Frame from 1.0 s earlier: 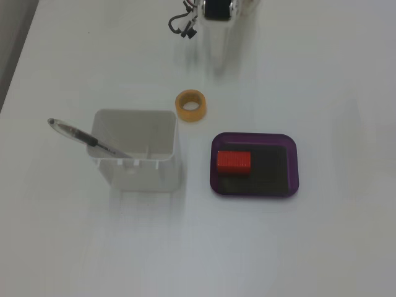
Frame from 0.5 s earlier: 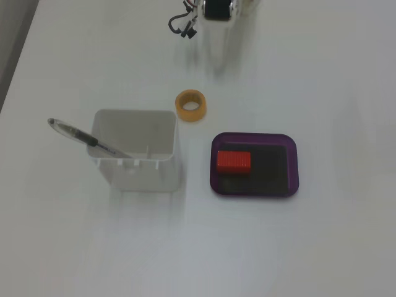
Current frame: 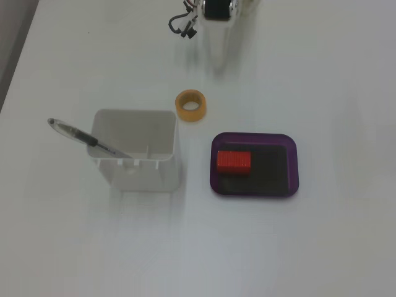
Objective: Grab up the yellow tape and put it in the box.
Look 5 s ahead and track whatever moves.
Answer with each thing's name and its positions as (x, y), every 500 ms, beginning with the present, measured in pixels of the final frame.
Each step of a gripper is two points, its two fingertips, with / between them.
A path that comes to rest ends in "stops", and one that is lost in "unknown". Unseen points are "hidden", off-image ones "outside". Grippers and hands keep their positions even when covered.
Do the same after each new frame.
yellow tape roll: (191, 105) (191, 105) (191, 105) (197, 101) (214, 90) (231, 79) (264, 80) (272, 118) (277, 151) (267, 164) (264, 163)
gripper: (215, 61)/(215, 61) (211, 52)/(211, 53) (210, 70)/(209, 82) (189, 81)/(185, 95) (191, 90)/(187, 103) (205, 79)/(205, 79) (268, 61)/(268, 61) (279, 109)/(279, 109) (281, 141)/(281, 141) (270, 151)/(270, 153) (272, 127)/(273, 142)

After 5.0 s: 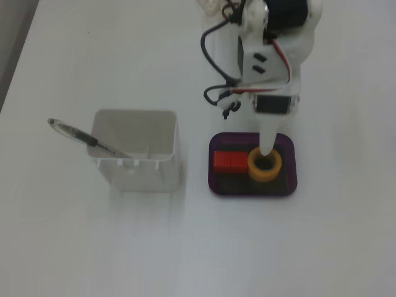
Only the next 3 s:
gripper: (272, 127)/(273, 142) (267, 38)/(268, 48) (237, 46)/(235, 53) (235, 54)/(232, 56) (234, 62)/(231, 66) (233, 61)/(233, 62) (233, 61)/(233, 62)

